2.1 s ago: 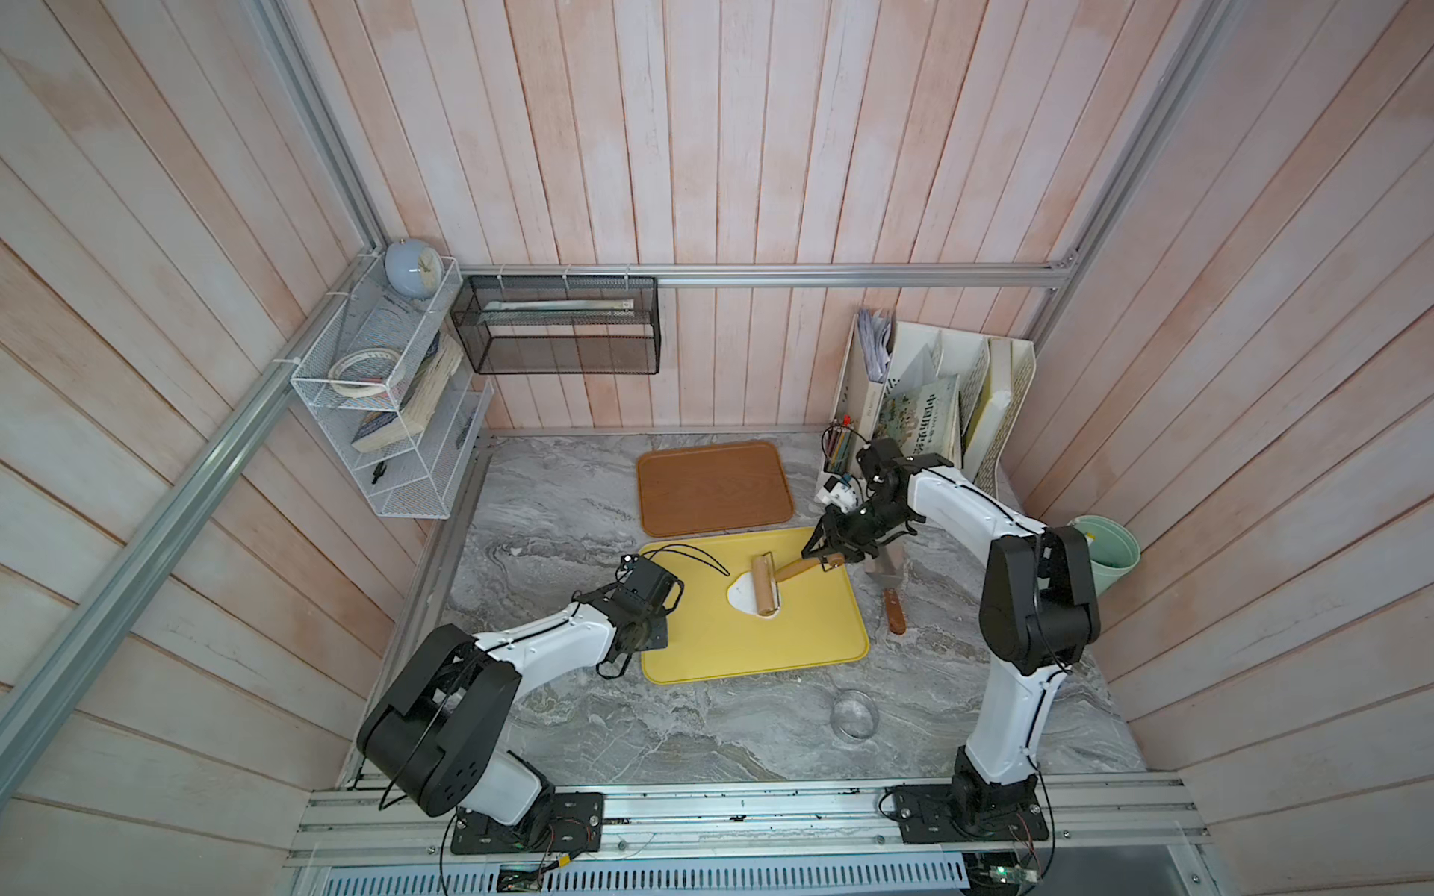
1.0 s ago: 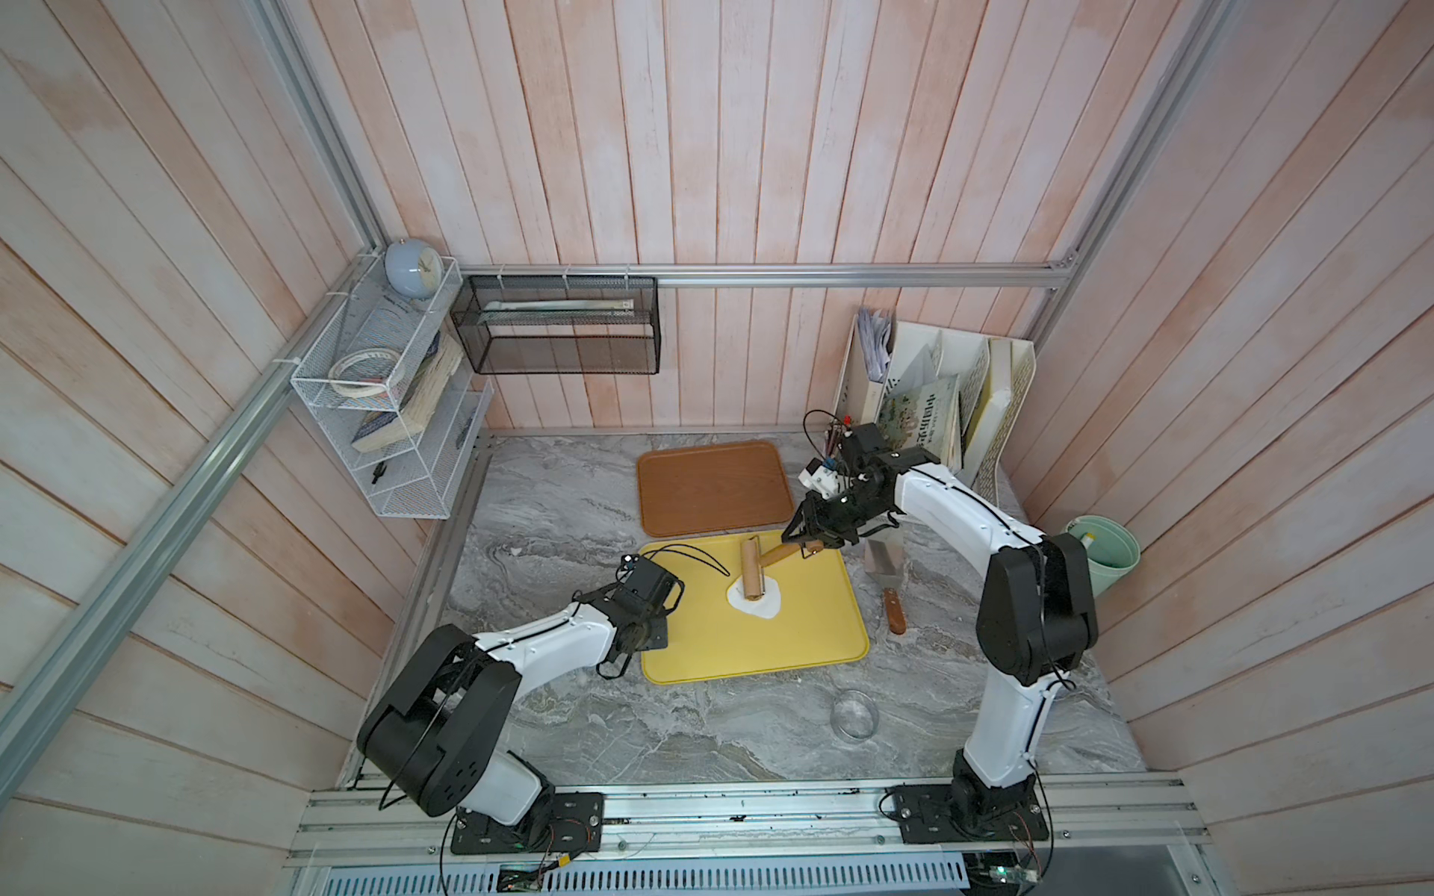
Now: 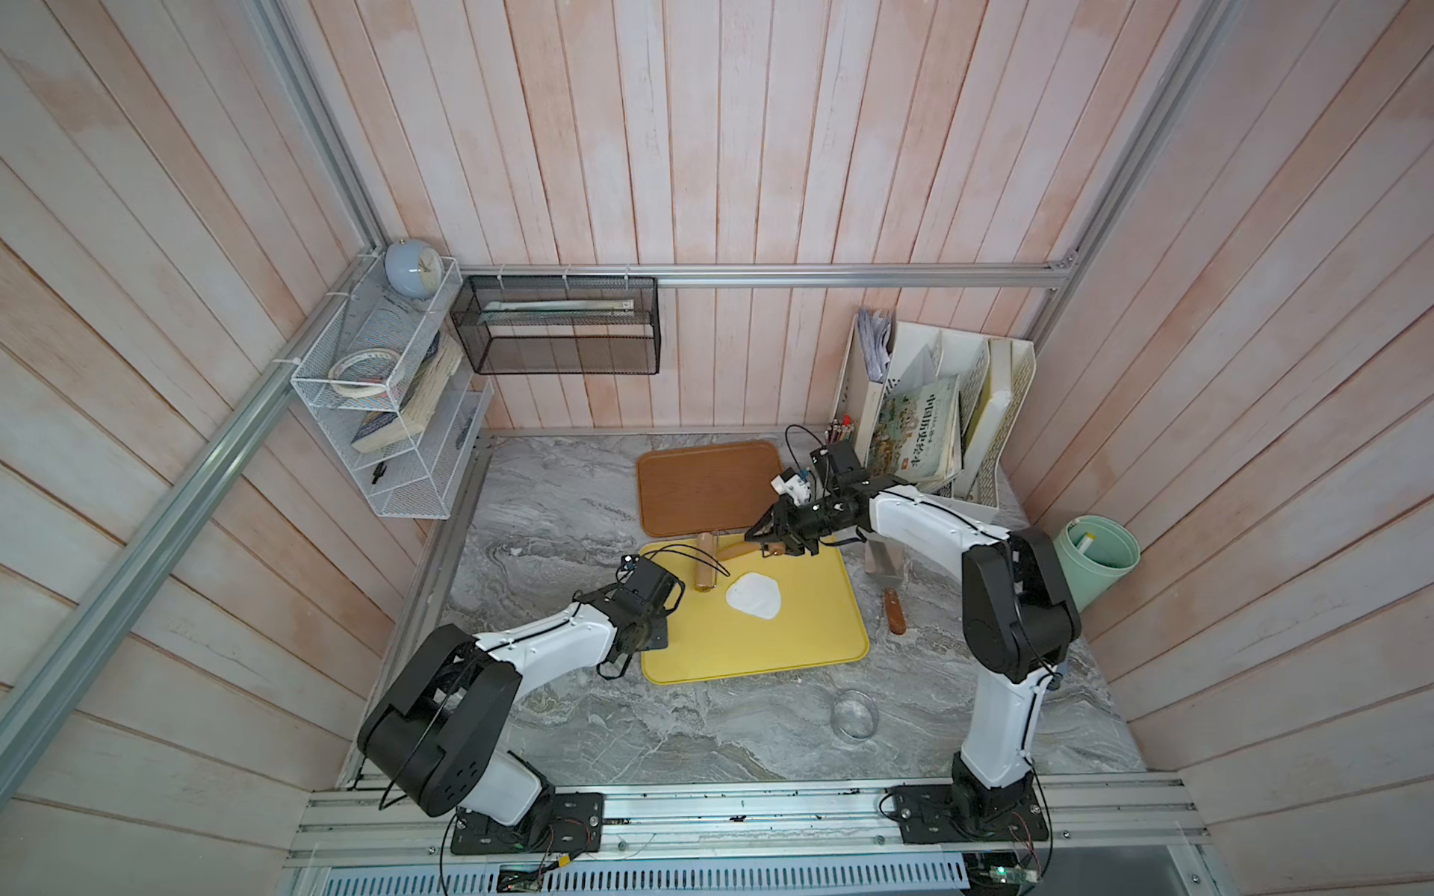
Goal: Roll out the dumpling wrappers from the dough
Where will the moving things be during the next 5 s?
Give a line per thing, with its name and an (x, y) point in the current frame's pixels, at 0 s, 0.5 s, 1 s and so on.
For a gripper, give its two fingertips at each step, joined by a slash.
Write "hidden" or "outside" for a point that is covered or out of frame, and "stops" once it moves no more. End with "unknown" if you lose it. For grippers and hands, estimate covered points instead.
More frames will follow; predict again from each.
wooden dough roller: (724, 556) (757, 563) (771, 554) (762, 528) (764, 558) (780, 599) (794, 594) (803, 578) stops
robot's right gripper: (746, 538)/(755, 545) (796, 545)/(806, 553) (795, 559)/(804, 567) (777, 511)/(785, 520) (790, 554)/(799, 564) (809, 599)/(818, 608) (836, 605)/(845, 616) (824, 565)/(833, 575) (808, 577)/(817, 587) (831, 584)/(840, 594) (821, 553)/(831, 562)

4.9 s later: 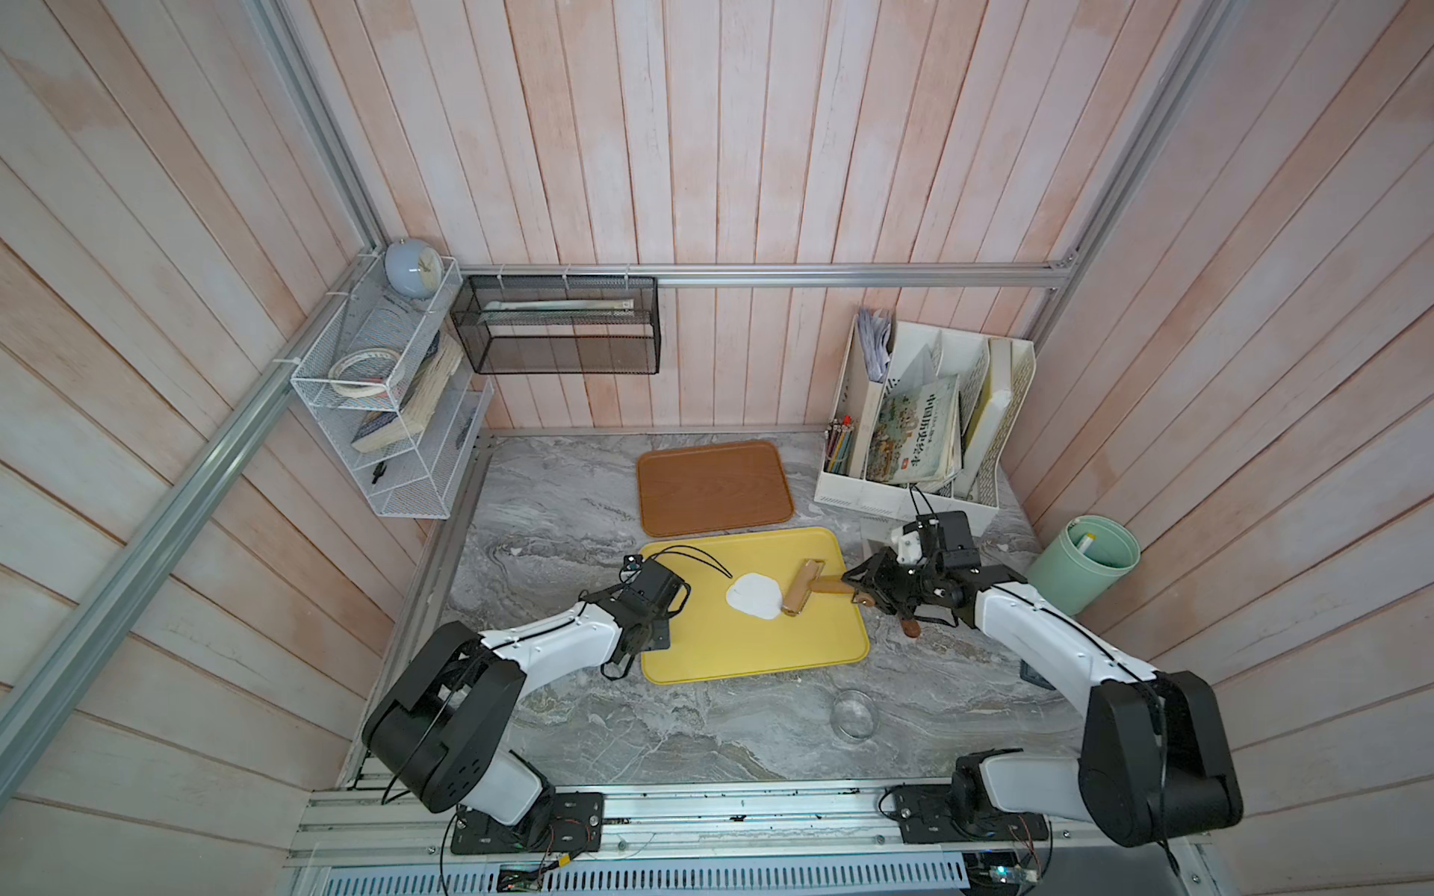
wooden dough roller: (818, 587) (787, 584) (756, 582) (750, 569) (768, 565) (756, 581) (742, 560) (714, 552) (647, 578) (620, 550) (605, 538)
robot's left gripper: (642, 633)/(643, 633) (642, 633)/(643, 633) (642, 633)/(643, 633) (642, 633)/(643, 633) (642, 633)/(643, 633) (642, 633)/(643, 633) (633, 638)/(653, 636) (625, 551)/(659, 542) (554, 548)/(603, 528) (575, 594)/(594, 566) (602, 556)/(608, 530)
robot's right gripper: (844, 577)/(853, 588) (780, 571)/(790, 579) (776, 578)/(785, 585) (763, 554)/(771, 562) (810, 577)/(820, 585) (776, 583)/(784, 591) (761, 533)/(768, 540) (747, 545)/(755, 552) (667, 580)/(676, 588) (631, 551)/(640, 558) (622, 553)/(633, 556)

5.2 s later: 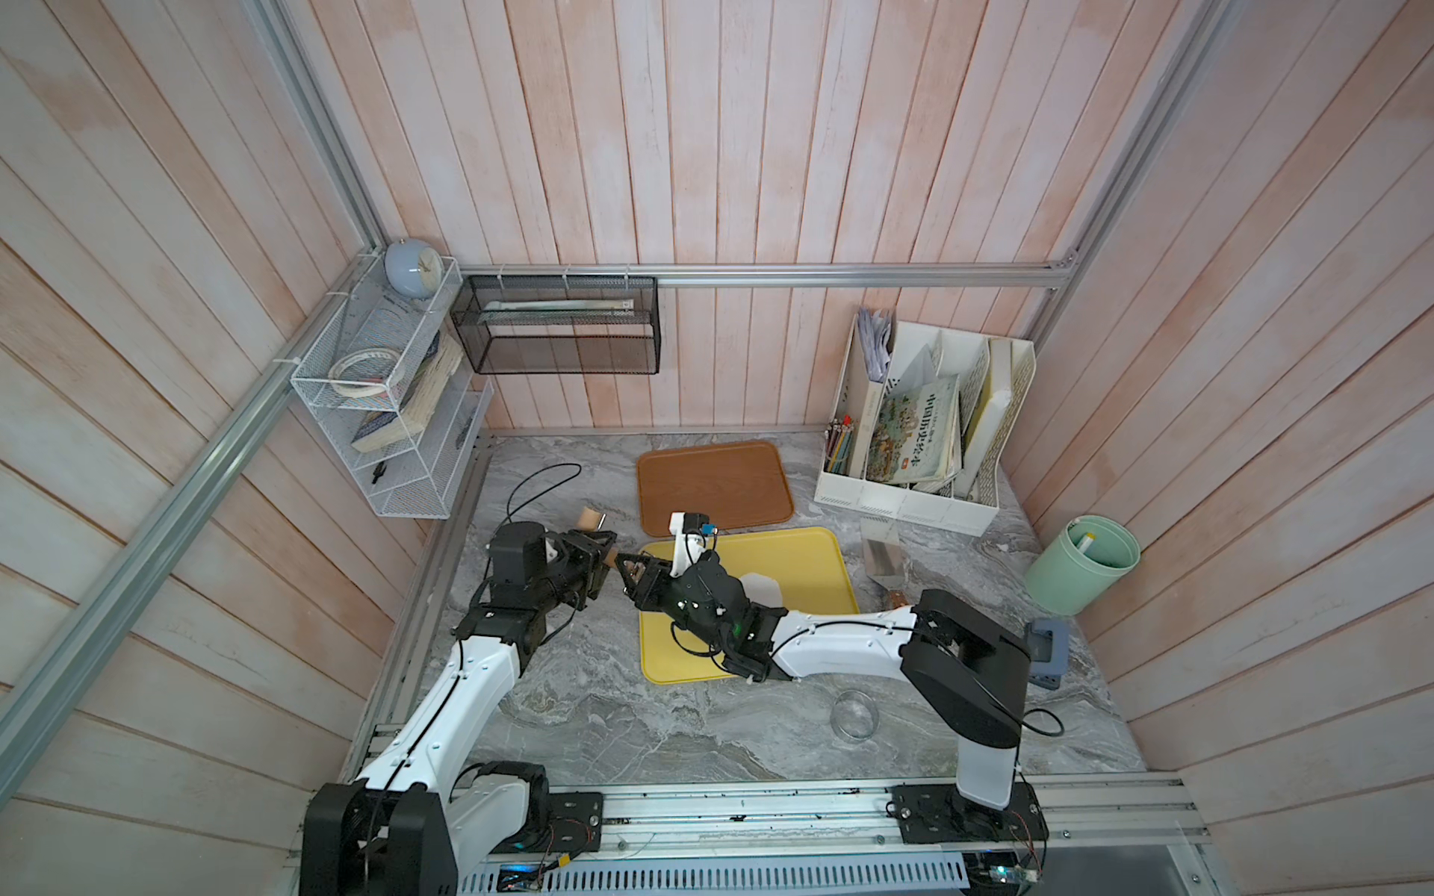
wooden dough roller: (601, 538) (598, 531) (612, 605) (601, 614) stops
metal ring cutter: (854, 717) (854, 717) (854, 717) (854, 717) (854, 717) (854, 717) (854, 717) (854, 717) (852, 711) (821, 652) (787, 600)
robot's left gripper: (609, 558)/(614, 535) (612, 553)/(616, 542) (597, 576)/(609, 570) (591, 587)/(603, 584) (586, 595)/(602, 591) (570, 577)/(604, 568) (586, 573)/(634, 555) (581, 569)/(629, 554) (576, 567)/(625, 552) (595, 575)/(635, 559) (632, 585)/(661, 570)
robot's right gripper: (617, 557)/(629, 559) (613, 566)/(637, 565) (721, 547)/(767, 547) (806, 560)/(858, 570) (812, 578)/(866, 589) (827, 613)/(877, 626) (874, 696)/(889, 701) (873, 716)/(882, 719) (874, 716)/(876, 717) (856, 654)/(858, 654) (800, 592)/(801, 592)

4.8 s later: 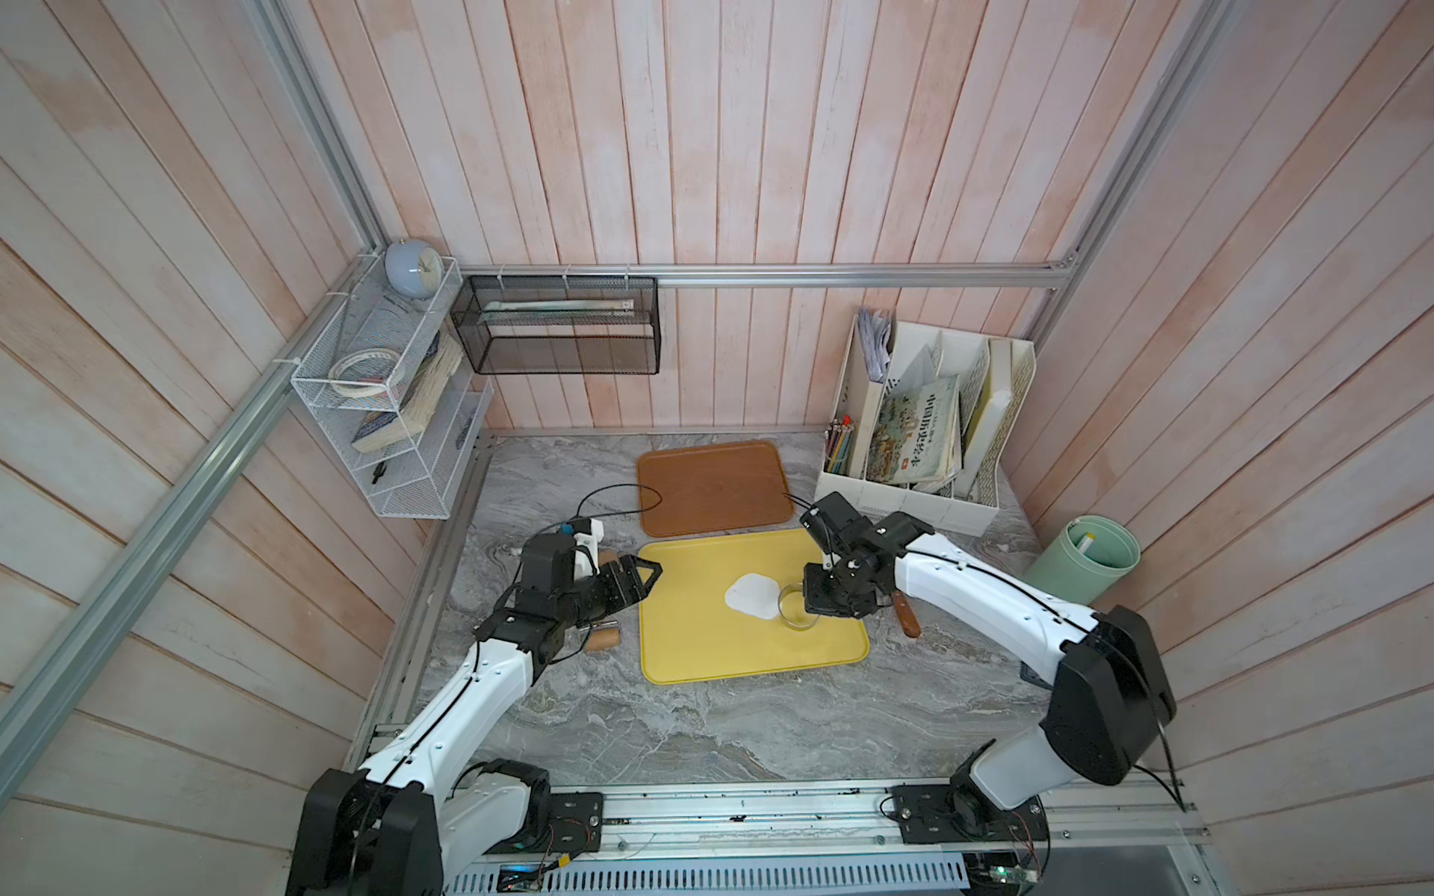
metal ring cutter: (798, 607) (766, 587) stops
robot's left gripper: (630, 584)/(659, 569) (630, 584)/(660, 568) (627, 582)/(660, 566) (626, 584)/(660, 569) (626, 585)/(660, 569) (653, 596)/(674, 586) (721, 589)/(732, 585) (730, 586)/(740, 583) stops
robot's right gripper: (819, 607)/(821, 607) (782, 585)/(783, 585) (777, 589)/(779, 589) (775, 586)/(776, 586) (774, 589)/(775, 589) (766, 576)/(789, 580) (774, 573)/(781, 576) (774, 576)/(779, 578) stops

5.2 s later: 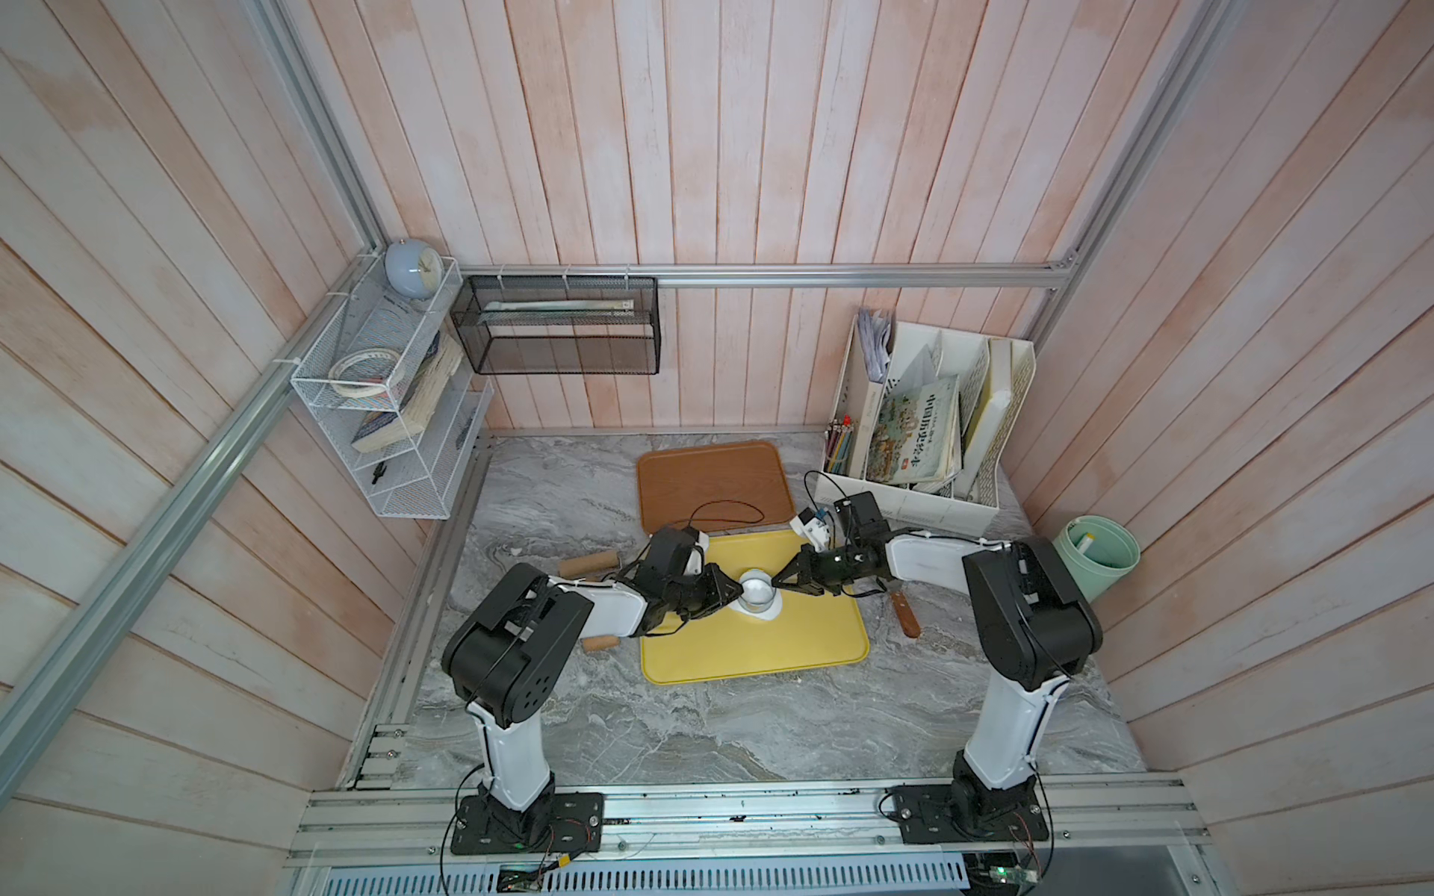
robot's left gripper: (734, 596)/(739, 593) (732, 598)/(737, 595) (722, 597)/(732, 591) (716, 560)/(729, 551) (728, 586)/(740, 578) (729, 596)/(737, 591) (728, 598)/(735, 594) (719, 572)/(735, 563) (733, 603)/(748, 594) (740, 611)/(751, 605) (741, 614)/(749, 609)
robot's right gripper: (775, 587)/(776, 587) (774, 589)/(775, 590) (769, 584)/(774, 587) (761, 548)/(767, 552) (752, 570)/(758, 573) (752, 574)/(756, 576) (753, 579)/(757, 581) (759, 563)/(770, 568) (764, 597)/(778, 602) (760, 583)/(769, 586) (761, 588)/(767, 590)

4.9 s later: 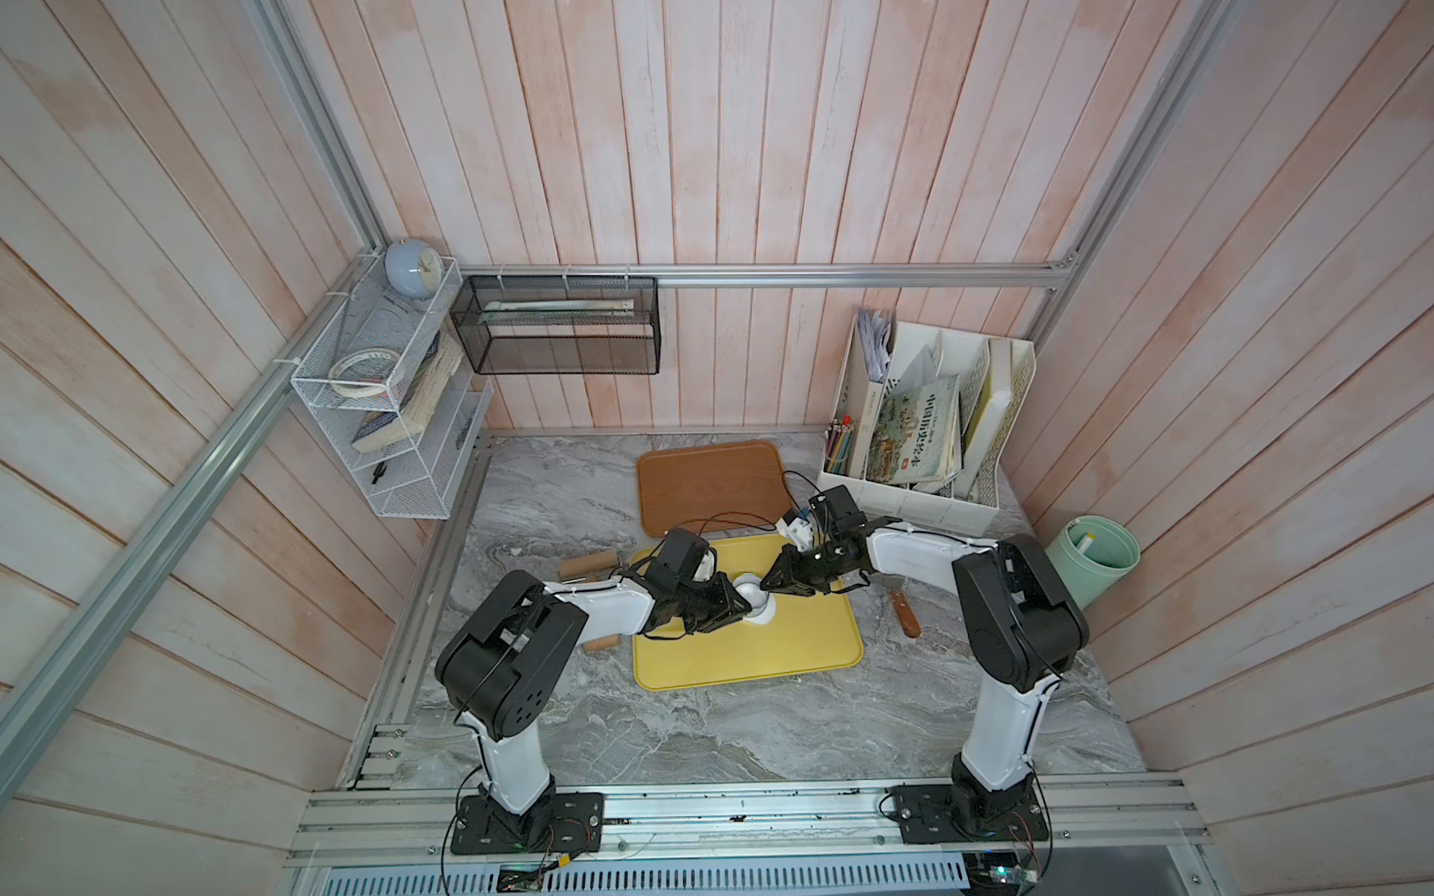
metal ring cutter: (748, 594) (748, 594) (748, 594) (748, 594) (748, 594) (748, 594) (750, 594) (752, 592) (756, 586) (761, 577) (798, 581)
robot's left gripper: (741, 614)/(750, 609) (741, 617)/(747, 613) (714, 597)/(729, 586) (674, 579)/(685, 570) (641, 597)/(651, 590) (679, 596)/(682, 594) (713, 598)/(713, 598) (724, 602)/(725, 602) stops
robot's right gripper: (761, 586)/(768, 588) (764, 589)/(768, 591) (766, 568)/(781, 574) (732, 577)/(777, 566) (730, 594)/(772, 581) (732, 601)/(769, 587) (736, 598)/(765, 587) (737, 597)/(767, 586) (739, 592)/(769, 583) (744, 581)/(774, 572) (776, 561)/(809, 558)

